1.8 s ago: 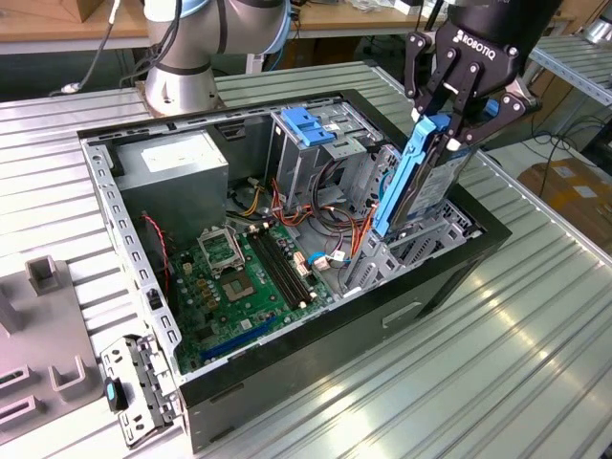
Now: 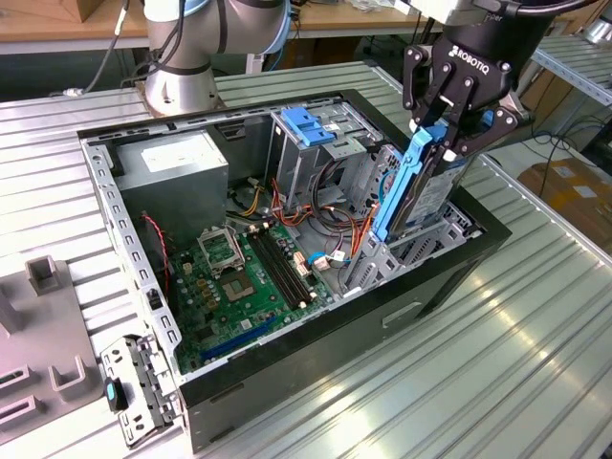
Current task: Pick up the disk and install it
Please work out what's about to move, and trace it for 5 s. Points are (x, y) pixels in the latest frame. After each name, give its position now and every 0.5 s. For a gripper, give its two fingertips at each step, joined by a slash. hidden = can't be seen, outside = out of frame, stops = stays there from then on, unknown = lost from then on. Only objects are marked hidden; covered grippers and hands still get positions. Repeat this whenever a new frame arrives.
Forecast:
hard disk in blue caddy: (421, 188) (417, 197) (413, 205) (391, 250) stops
gripper: (417, 155)/(434, 170) (415, 157)/(432, 173) (408, 173)/(424, 189) (405, 172)/(426, 191) (402, 177)/(423, 197) (406, 194)/(410, 198) stops

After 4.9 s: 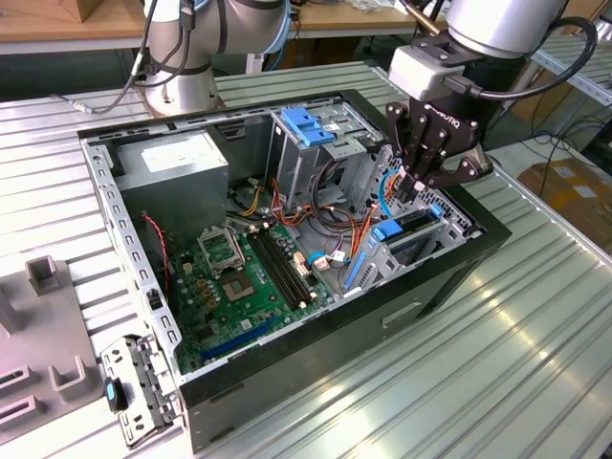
gripper: (408, 196)/(408, 196) (409, 196)/(409, 196) (413, 194)/(413, 194) (422, 190)/(422, 191) (428, 188)/(428, 189) (433, 186)/(433, 187) (437, 185)/(437, 185) (440, 183)/(440, 184) stops

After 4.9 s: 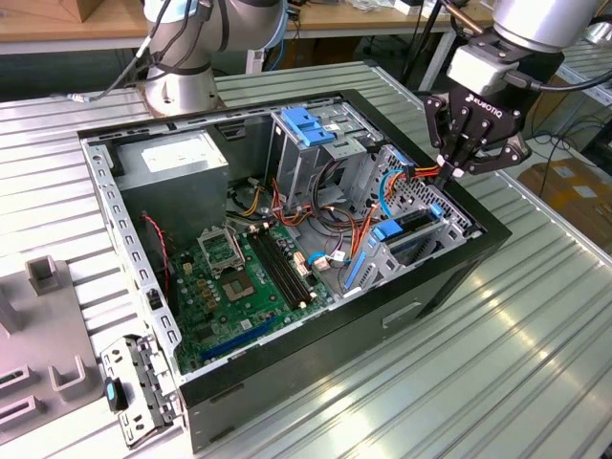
gripper: (443, 182)/(443, 182) (446, 181)/(446, 181) (446, 181)/(447, 181) (447, 180)/(447, 181) (447, 180)/(448, 180) (448, 180)/(448, 180) (448, 180)/(449, 180) (449, 179)/(450, 179) (452, 178)/(453, 178) (457, 176)/(457, 176) (457, 175)/(458, 175)

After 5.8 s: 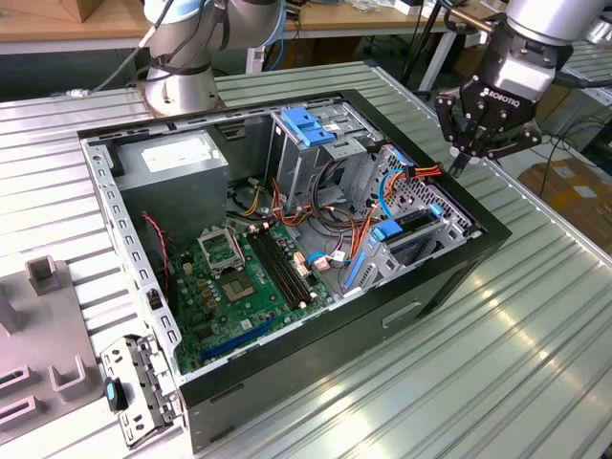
gripper: (456, 170)/(456, 170) (449, 169)/(449, 169) (442, 168)/(447, 170) (440, 167)/(449, 170) (441, 166)/(452, 169) (442, 165)/(453, 168) (440, 163)/(450, 166) (437, 165)/(447, 167) (437, 165)/(447, 167) (441, 163)/(446, 164) (443, 160)/(448, 161)

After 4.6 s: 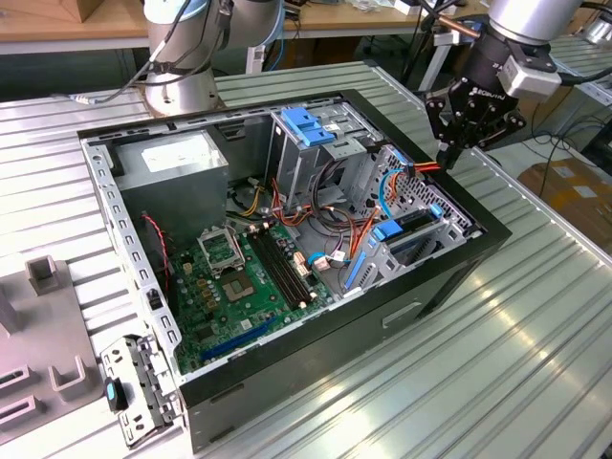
gripper: (442, 162)/(447, 162) (443, 160)/(447, 161) (441, 161)/(446, 162) (439, 162)/(444, 163) (438, 163)/(443, 164) (435, 164)/(440, 166) (428, 167)/(433, 168) (425, 168)/(429, 169) stops

